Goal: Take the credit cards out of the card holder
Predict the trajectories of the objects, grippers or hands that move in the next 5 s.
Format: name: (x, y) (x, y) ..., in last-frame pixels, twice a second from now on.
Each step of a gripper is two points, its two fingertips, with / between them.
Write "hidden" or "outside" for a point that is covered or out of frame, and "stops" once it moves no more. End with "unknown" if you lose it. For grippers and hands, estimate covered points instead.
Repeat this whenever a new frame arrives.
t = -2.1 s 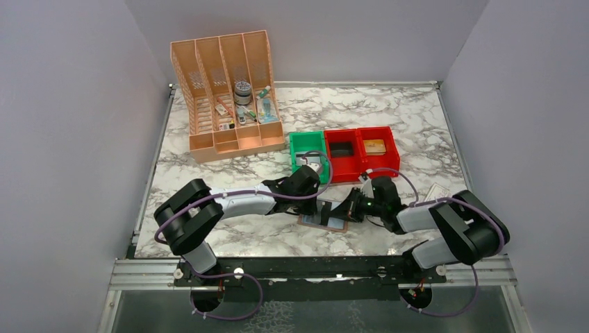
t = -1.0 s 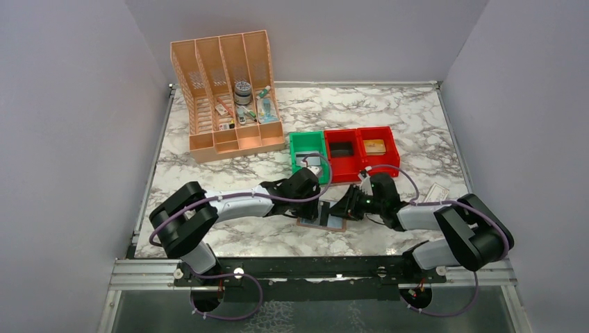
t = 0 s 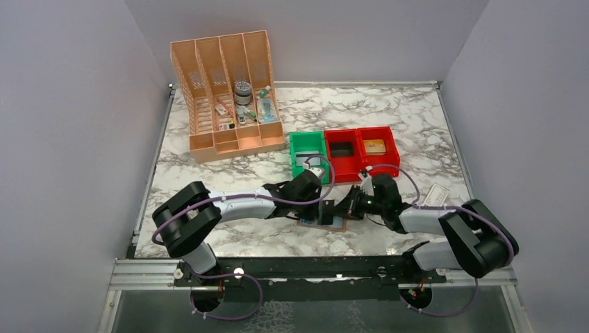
black credit card: (327, 212) (344, 192) (356, 175) (375, 154) (358, 145) (348, 140) hidden hidden hidden hidden hidden
robot's left gripper: (315, 216)/(318, 217) (312, 215)/(319, 217) (303, 206)/(319, 210) (288, 200)/(311, 204) (270, 196)/(295, 196) stops
robot's right gripper: (330, 212)/(330, 212) (347, 193)/(347, 193) (360, 175)/(360, 175) (379, 155)/(379, 155) (377, 133)/(377, 133) (350, 141)/(350, 141) (343, 147)/(343, 147) (345, 145)/(345, 145) (343, 143)/(343, 143) (342, 147)/(343, 144) (339, 156)/(344, 143)

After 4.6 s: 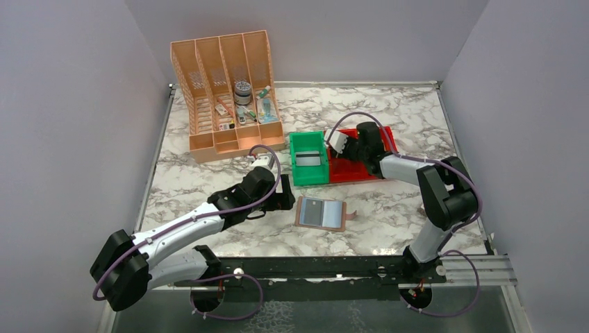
robot's left gripper: (270, 200)/(295, 199) (271, 200)/(295, 199) (272, 200)/(296, 199) (272, 200)/(296, 199) (268, 196)/(292, 193) (263, 198)/(287, 194) (263, 199)/(287, 195) (268, 201)/(291, 198) (289, 206)/(303, 206) (302, 207)/(312, 207) (304, 202)/(313, 202)
robot's right gripper: (342, 148)/(343, 145) (338, 156)/(345, 141) (340, 148)/(361, 136) (333, 180)/(343, 178) (320, 203)/(332, 200) (312, 209)/(324, 207) (313, 208)/(321, 207) (318, 205)/(318, 205) stops

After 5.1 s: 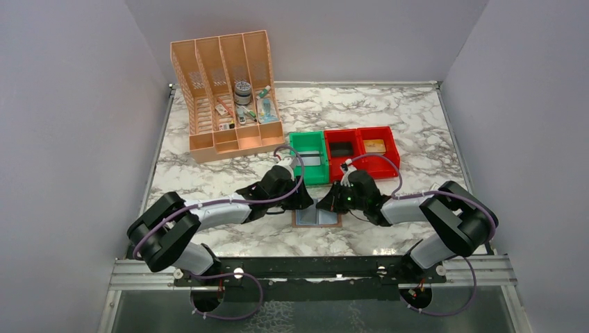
black credit card: (309, 211) (309, 211) (311, 211) (313, 211) (314, 211) (317, 210) (327, 210) stops
robot's left gripper: (303, 202)/(313, 202) (302, 203)/(312, 203) (305, 205)/(313, 205) (312, 208)/(319, 208) (314, 210)/(320, 211) (315, 212)/(322, 213) (326, 215)/(336, 217) (315, 203)/(327, 205) (303, 205)/(318, 206) (317, 209)/(330, 210) (320, 211)/(331, 212)
robot's right gripper: (319, 206)/(319, 206) (319, 206)/(319, 206) (319, 206)/(319, 206) (317, 205)/(321, 205) (333, 193)/(339, 194) (347, 185)/(352, 186) (353, 186)/(358, 187) (343, 190)/(345, 190) (332, 205)/(334, 205) stops

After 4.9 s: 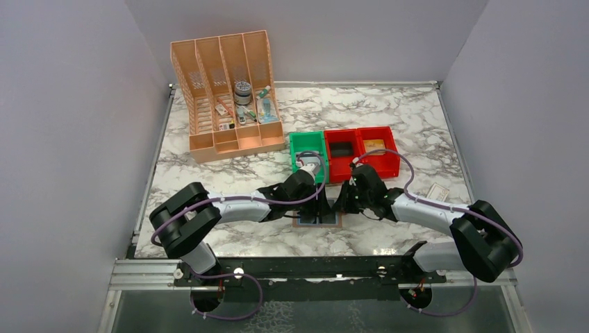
black credit card: (329, 212) (329, 212) (328, 212) (325, 212) (323, 212) (322, 212) (321, 212) (316, 212) (307, 209) (306, 205) (315, 201)
robot's left gripper: (320, 211)/(331, 212) (321, 214)/(330, 214) (322, 215)/(323, 215) (319, 214)/(319, 214) (317, 213)/(317, 213) (316, 213)/(318, 213) (319, 212)/(322, 211) (316, 213)/(316, 213) (307, 212)/(307, 212) (301, 206)/(301, 206) (315, 203)/(315, 203)
robot's right gripper: (334, 208)/(335, 208) (334, 207)/(335, 207) (333, 207)/(334, 207) (333, 207)/(334, 207) (330, 207)/(331, 207) (329, 210)/(330, 210) (329, 210)/(330, 210) (329, 209)/(330, 209) (329, 201)/(339, 202) (335, 193)/(350, 196) (332, 192)/(341, 192)

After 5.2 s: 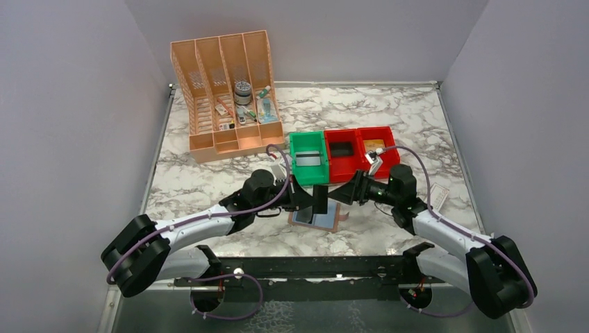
black credit card: (320, 199) (322, 197) (323, 198) (324, 198) (329, 186) (340, 157) (343, 146) (338, 151) hidden hidden hidden
robot's left gripper: (317, 201)/(317, 201) (321, 199)/(321, 199) (320, 201)/(320, 201) (321, 200)/(321, 200) (308, 199)/(319, 199) (288, 195)/(305, 192) (279, 194)/(300, 192) stops
robot's right gripper: (329, 194)/(336, 193) (328, 198)/(329, 198) (327, 200)/(327, 200) (328, 201)/(328, 201) (330, 194)/(330, 194) (350, 160)/(350, 160) (348, 148)/(348, 148) (350, 151)/(350, 151) (347, 149)/(347, 149) (343, 143)/(343, 143) (342, 146)/(342, 145)

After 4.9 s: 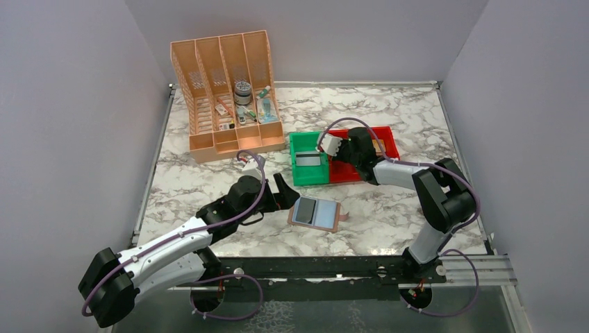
robot's right gripper: (342, 145)/(342, 145) (341, 149)/(342, 146) (340, 151)/(342, 147) (341, 152)/(342, 148) (340, 149)/(343, 144) (345, 147)/(352, 145) (328, 184)/(337, 183) (322, 186)/(332, 186) (317, 184)/(326, 183) (313, 182)/(323, 182) (318, 193)/(324, 193)

